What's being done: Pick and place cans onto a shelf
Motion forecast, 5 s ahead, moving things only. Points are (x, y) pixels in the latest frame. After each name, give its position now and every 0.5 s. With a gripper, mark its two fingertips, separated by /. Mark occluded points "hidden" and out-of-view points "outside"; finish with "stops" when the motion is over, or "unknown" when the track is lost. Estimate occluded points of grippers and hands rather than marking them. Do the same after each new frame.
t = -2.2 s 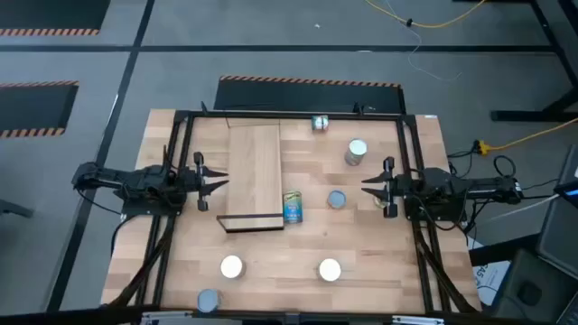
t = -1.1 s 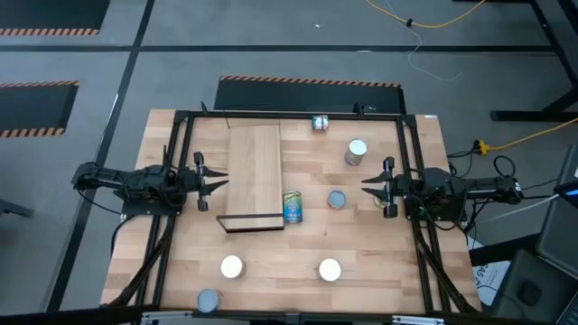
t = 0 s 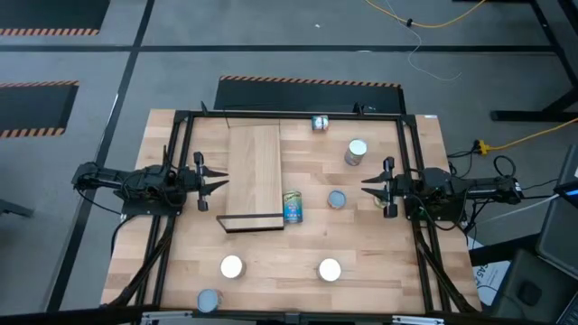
robot's left gripper: (229, 176)/(229, 181) (226, 167)/(227, 174) (220, 160)/(220, 167) (226, 164)/(226, 171) (221, 191)/(221, 194) (203, 243)/(208, 245) (188, 275)/(195, 279) (195, 289)/(201, 293) stops

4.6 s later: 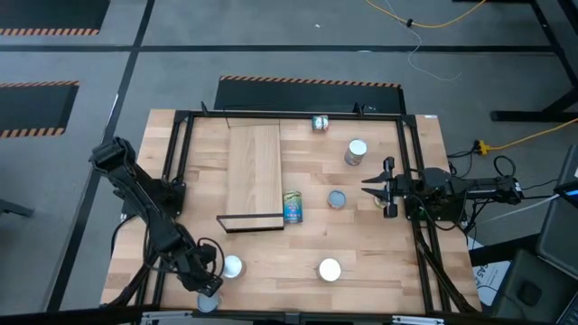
red-labeled can with gray lid: (210, 300) (210, 301) (211, 301) (215, 305) (231, 310) (254, 301) (275, 274) (275, 218) (261, 167) (248, 133) (239, 135)
robot's left gripper: (198, 289)/(204, 293) (198, 291)/(203, 295) (200, 293)/(200, 293) (203, 299)/(204, 299) (216, 307)/(216, 307) (240, 291)/(240, 291) (261, 263)/(261, 263) (261, 207)/(261, 207) (250, 158)/(250, 158) (237, 127)/(237, 127) (231, 129)/(231, 129)

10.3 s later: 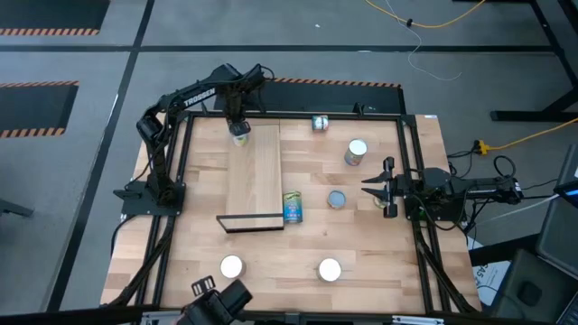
robot's left gripper: (234, 122)/(235, 124) (237, 123)/(238, 126) (238, 122)/(240, 125) (244, 128)/(247, 133) (244, 126)/(249, 129) (245, 119)/(251, 121) (245, 121)/(251, 124) (243, 124)/(249, 126) (239, 131)/(244, 133) (240, 135)/(240, 135) (239, 137)/(239, 137)

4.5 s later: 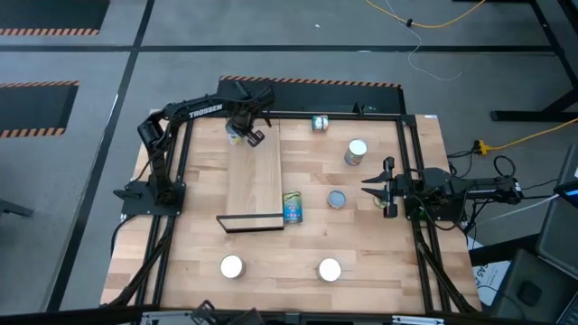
robot's left gripper: (240, 135)/(240, 135) (239, 137)/(239, 137) (246, 132)/(246, 132) (240, 136)/(240, 136) (240, 135)/(240, 137) (242, 131)/(242, 134) (238, 132)/(238, 134) (238, 133)/(238, 135) (249, 150)/(249, 152) (266, 166)/(266, 167) (268, 165)/(269, 168)
robot's right gripper: (362, 189)/(362, 182) (362, 189)/(362, 182) (362, 189)/(362, 182) (362, 189)/(362, 182) (362, 189)/(362, 182) (362, 189)/(362, 182) (362, 189)/(362, 182) (362, 189)/(362, 182) (362, 188)/(362, 182) (367, 183)/(367, 176) (374, 161)/(375, 155)

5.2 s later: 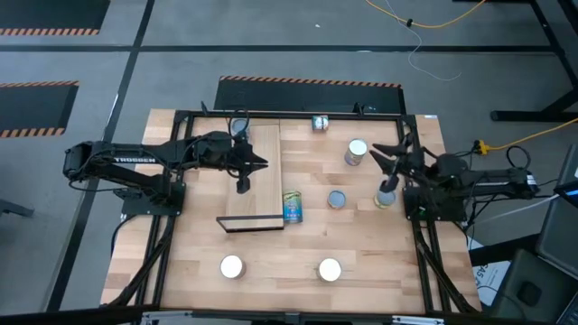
robot's right gripper: (369, 150)/(372, 144) (356, 119)/(361, 114) (338, 105)/(342, 100) (321, 128)/(322, 123) (319, 149)/(319, 144) (321, 156)/(321, 151) (331, 195)/(330, 190) (337, 206)/(337, 201) stops

